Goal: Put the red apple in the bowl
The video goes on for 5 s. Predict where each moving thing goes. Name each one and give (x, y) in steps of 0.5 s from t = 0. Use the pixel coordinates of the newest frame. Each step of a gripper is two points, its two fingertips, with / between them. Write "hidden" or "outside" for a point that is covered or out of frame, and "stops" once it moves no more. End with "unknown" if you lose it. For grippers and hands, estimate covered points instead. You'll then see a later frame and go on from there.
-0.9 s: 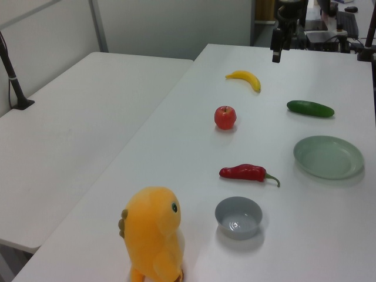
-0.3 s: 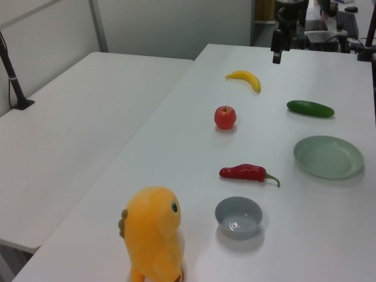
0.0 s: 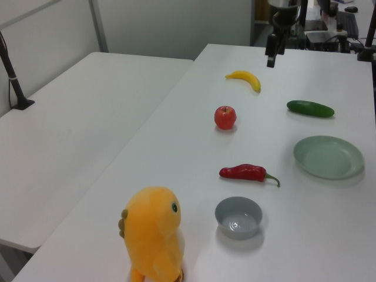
red apple: (225, 118) (225, 118) (225, 118) (225, 118) (225, 117) (224, 110) (231, 105) (232, 142) (229, 168) (234, 203) (240, 217)
gripper: (280, 55)/(270, 67) (253, 72)/(241, 83) (241, 89)/(229, 100) (235, 99)/(222, 110) (233, 109)/(221, 122) (228, 111)/(218, 121) (240, 95)/(230, 106) (235, 135)/(229, 149) (229, 160)/(227, 178) (233, 193)/(234, 214) (233, 197)/(234, 224)

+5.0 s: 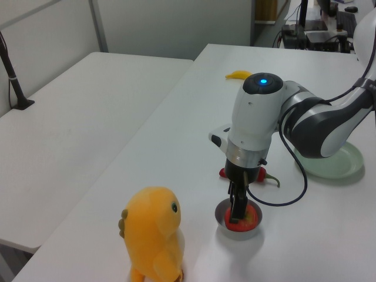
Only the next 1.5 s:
red apple: (241, 219) (235, 215) stops
gripper: (233, 196)/(234, 223) (231, 191)/(231, 218) (245, 130)/(237, 152) (273, 60)/(259, 71)

